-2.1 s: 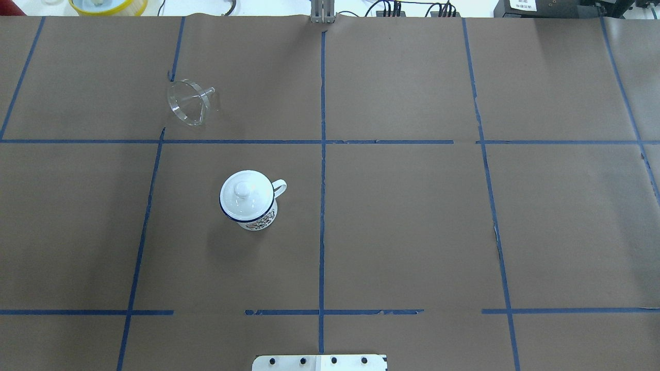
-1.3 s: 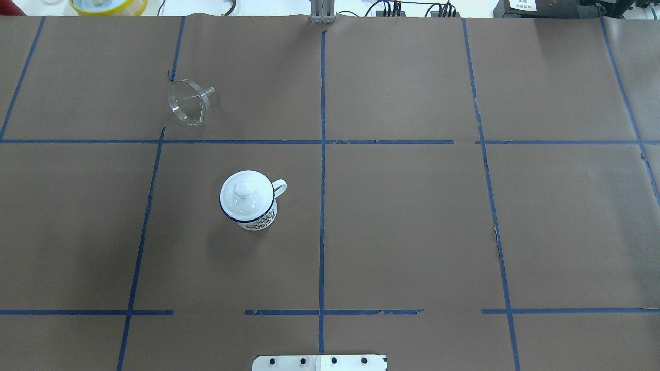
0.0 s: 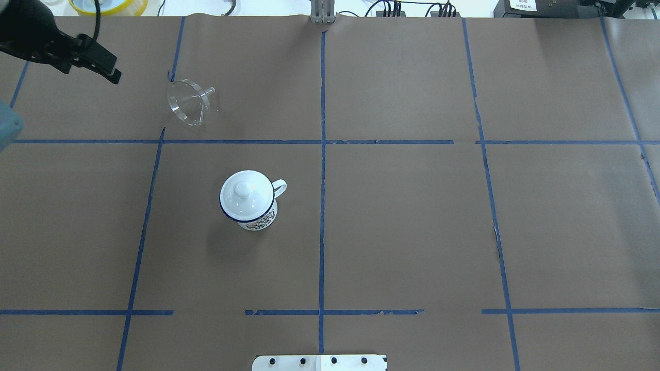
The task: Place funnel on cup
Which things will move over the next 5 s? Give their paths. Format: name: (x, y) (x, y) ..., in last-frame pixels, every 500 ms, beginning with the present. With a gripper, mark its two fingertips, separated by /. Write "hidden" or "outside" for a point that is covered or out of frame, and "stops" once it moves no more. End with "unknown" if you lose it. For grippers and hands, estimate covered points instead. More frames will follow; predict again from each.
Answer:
white cup lid with knob: (246, 195) (246, 195) (246, 195) (246, 195) (246, 195) (246, 195) (246, 195) (237, 187) (201, 167) (183, 185) (173, 200)
robot's left gripper: (72, 71)/(117, 81) (151, 132)/(196, 138) (200, 169)/(244, 171) (218, 185)/(258, 187) (226, 191)/(257, 193) (232, 195)/(256, 196) (236, 195)/(252, 196) (229, 187)/(246, 188) (183, 166)/(202, 167) (149, 182)/(166, 184) (163, 201)/(179, 203)

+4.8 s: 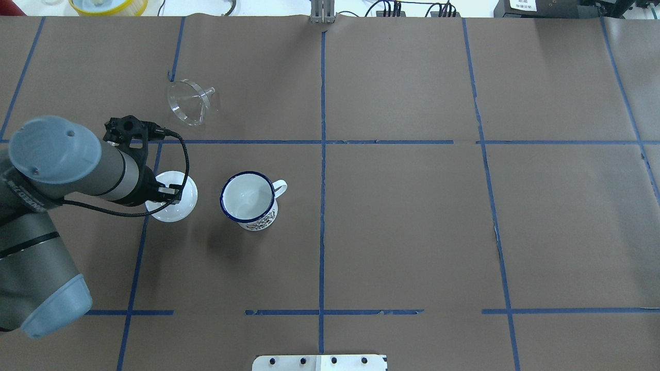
clear glass funnel: (192, 102) (192, 102) (192, 102) (192, 102) (192, 102) (192, 102) (192, 103) (190, 95) (182, 72) (166, 73) (154, 101)
robot's left gripper: (157, 197)/(173, 199) (165, 205)/(180, 207) (154, 197)/(192, 202) (160, 151)/(201, 148) (175, 121)/(209, 105) (187, 105)/(214, 84) (191, 98)/(214, 76) (199, 88)/(208, 80) (194, 52)/(197, 50) (181, 47)/(184, 45) (178, 84)/(182, 82)

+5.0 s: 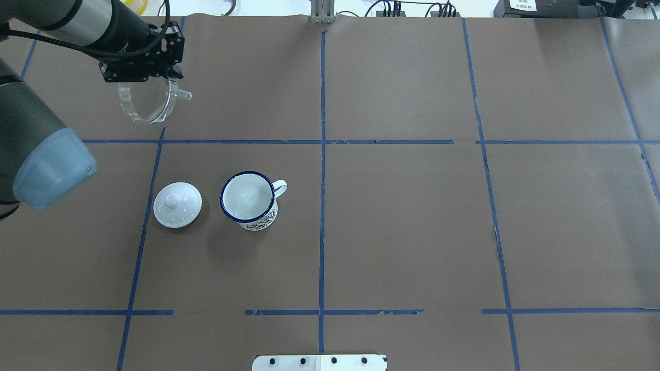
clear glass funnel: (151, 98) (188, 136) (226, 173) (241, 189) (246, 195) stops
robot's left gripper: (177, 79)/(181, 77) (215, 146)/(220, 145) (247, 174)/(252, 173) (261, 182)/(265, 182) (251, 186)/(276, 184) (234, 179)/(280, 176) (201, 125)/(252, 122) (85, 66)/(134, 67) outside outside outside

